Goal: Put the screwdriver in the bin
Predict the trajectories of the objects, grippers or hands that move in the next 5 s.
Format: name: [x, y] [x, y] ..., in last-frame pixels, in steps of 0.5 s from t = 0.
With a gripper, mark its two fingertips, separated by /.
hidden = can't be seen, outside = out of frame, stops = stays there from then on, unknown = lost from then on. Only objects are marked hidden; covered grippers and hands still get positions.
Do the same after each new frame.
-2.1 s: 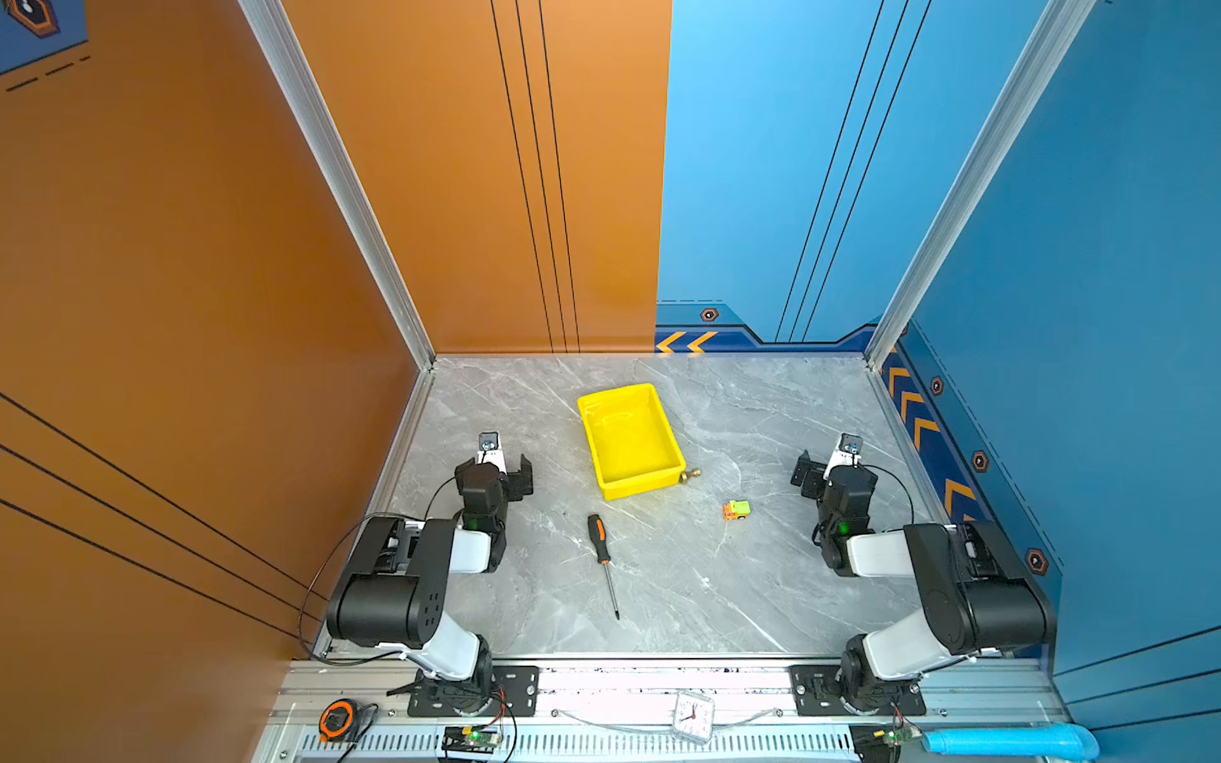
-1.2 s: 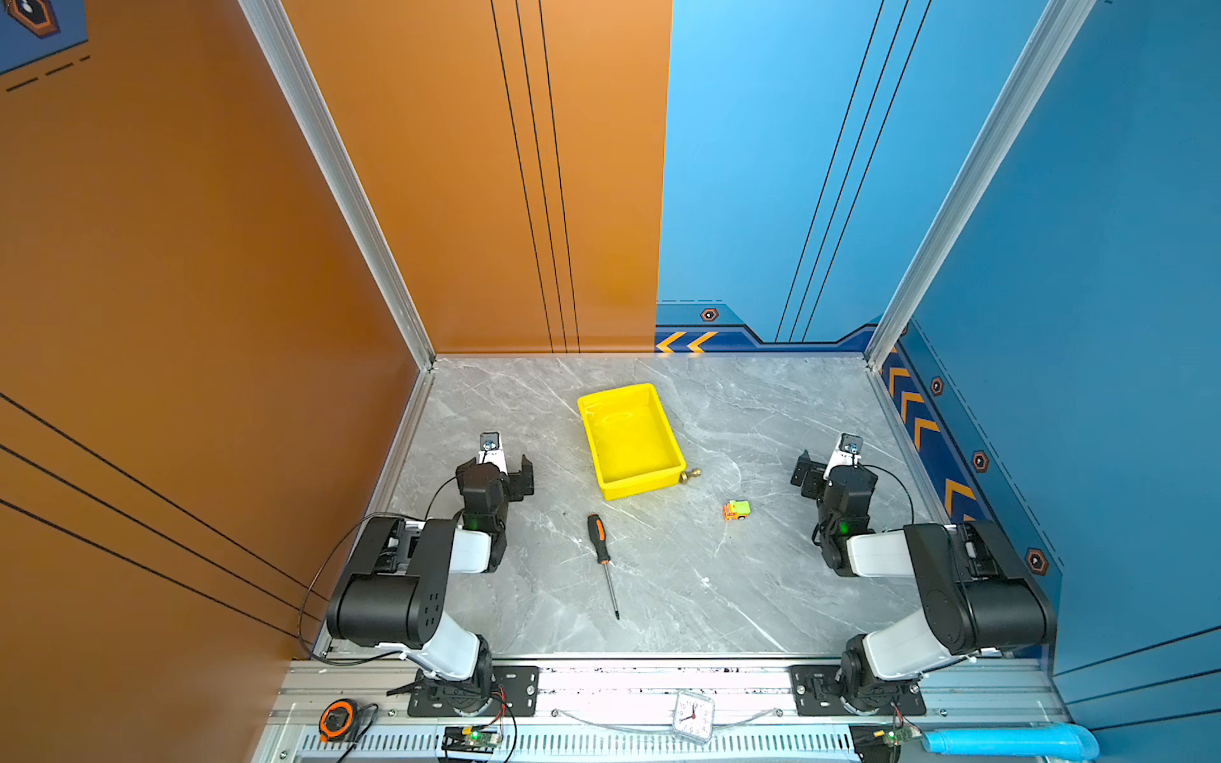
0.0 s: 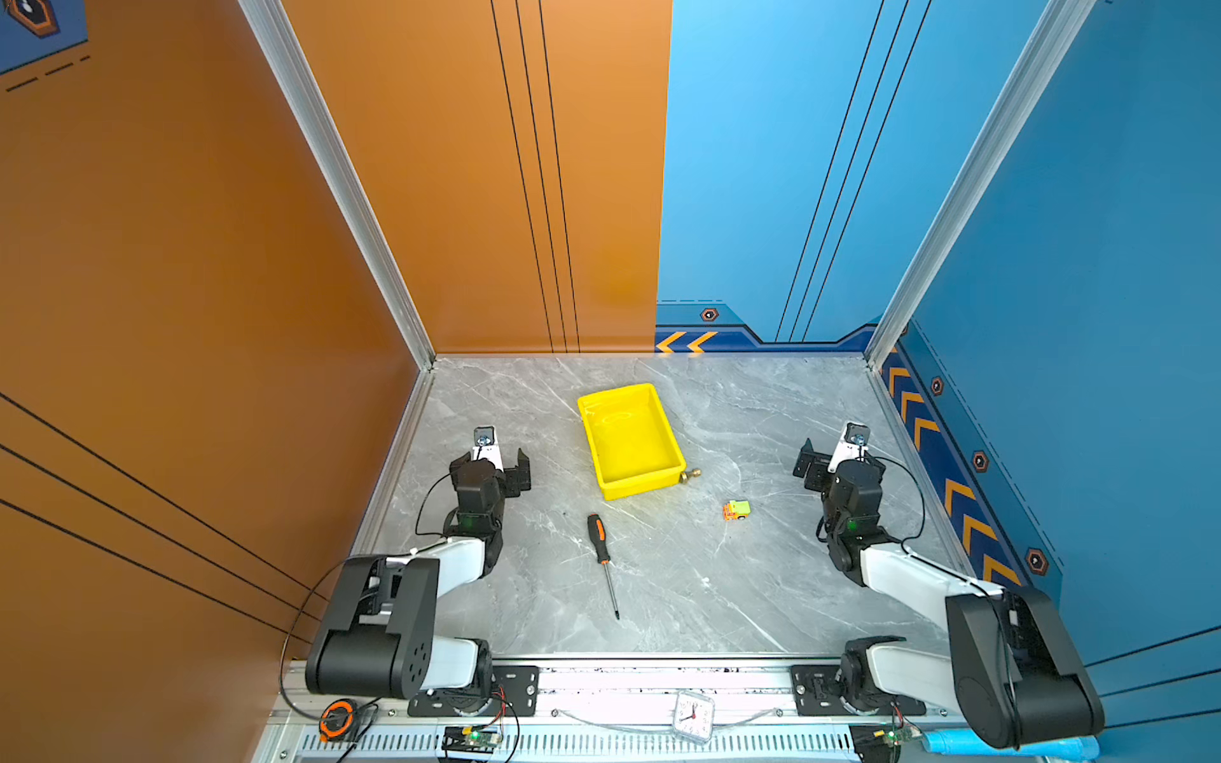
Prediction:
black and orange screwdriver: [603, 557] [603, 557] [603, 557] [603, 557] [603, 557] [604, 558] [605, 559] [601, 558] [589, 532] [599, 465] [619, 431]
robot's left gripper: [472, 455]/[520, 452] [469, 461]/[520, 453] [478, 499]/[530, 488] [535, 521]/[580, 513] [574, 531]/[610, 527] [588, 536]/[617, 533] [595, 542]/[610, 541] [594, 539]/[608, 537] [574, 509]/[589, 507] [587, 443]/[602, 441] [610, 412]/[624, 409]
robot's right gripper: [808, 442]/[859, 452] [795, 436]/[846, 448] [748, 445]/[799, 452] [699, 466]/[746, 459] [694, 468]/[740, 459] [701, 469]/[747, 460] [703, 468]/[750, 460] [704, 467]/[750, 459] [703, 461]/[749, 451] [699, 447]/[746, 435] [706, 445]/[752, 435]

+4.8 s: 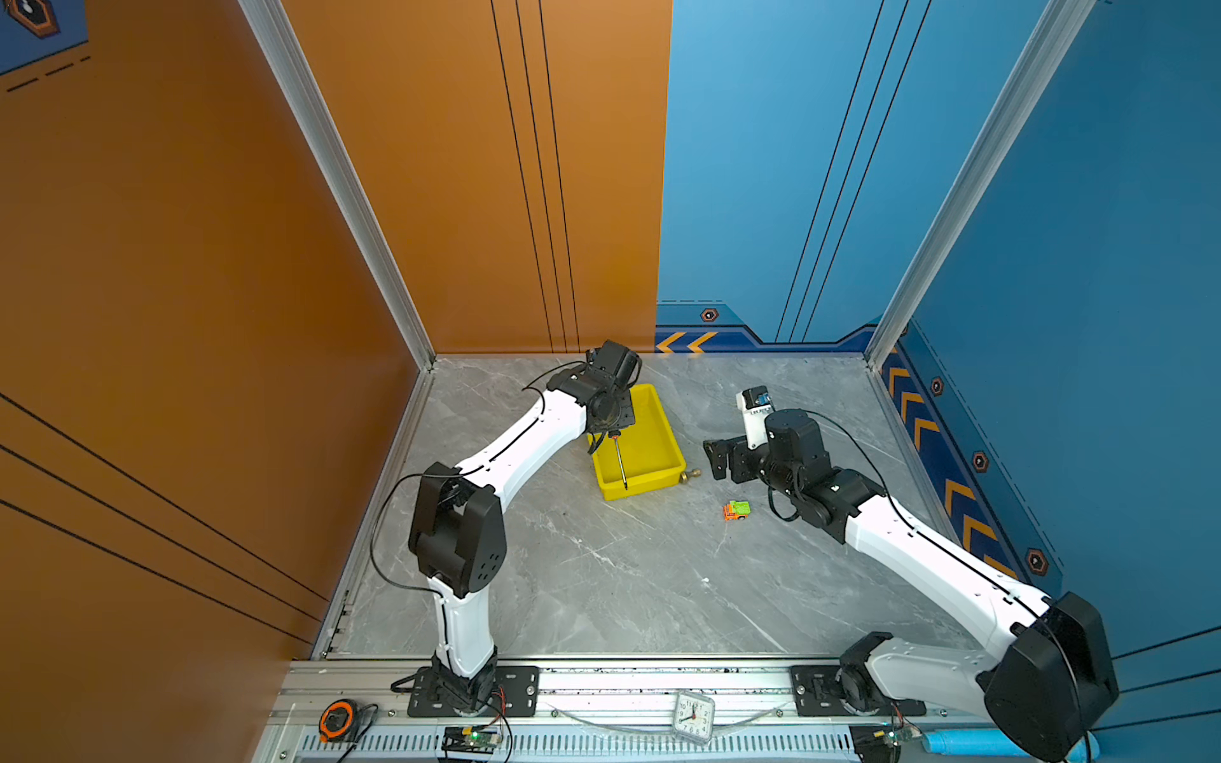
robot's left gripper: [604, 417]/[618, 415] [615, 406]/[628, 403] [621, 413]/[633, 411] [621, 423]/[633, 420] [621, 427]/[633, 424] [622, 427]/[634, 425] [619, 427]/[638, 424] [605, 417]/[648, 410] [565, 442]/[613, 442] [478, 489]/[531, 481] [460, 499]/[513, 493]
robot's right gripper: [705, 444]/[751, 433] [707, 443]/[752, 433] [707, 441]/[751, 432] [707, 441]/[751, 433] [710, 437]/[755, 431] [710, 438]/[754, 431] [715, 433]/[760, 426] [731, 423]/[780, 420] [771, 429]/[821, 436] [802, 464]/[854, 473] [806, 474]/[856, 482]

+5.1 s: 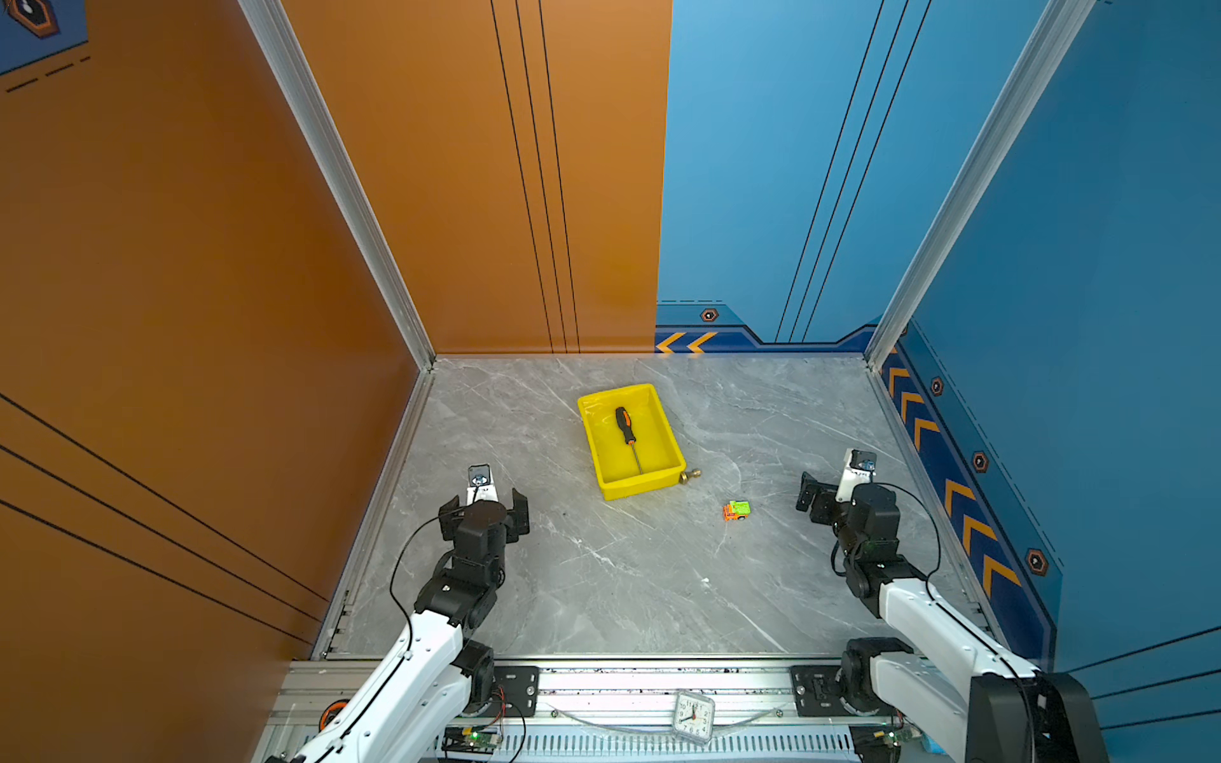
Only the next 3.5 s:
robot's left gripper: [459, 498]/[512, 492] [456, 495]/[506, 487] [462, 475]/[510, 468] [465, 472]/[513, 465] [467, 467]/[514, 461] [473, 463]/[520, 460] stops
robot's right gripper: [805, 475]/[854, 483] [794, 464]/[841, 471] [789, 454]/[836, 459] stops

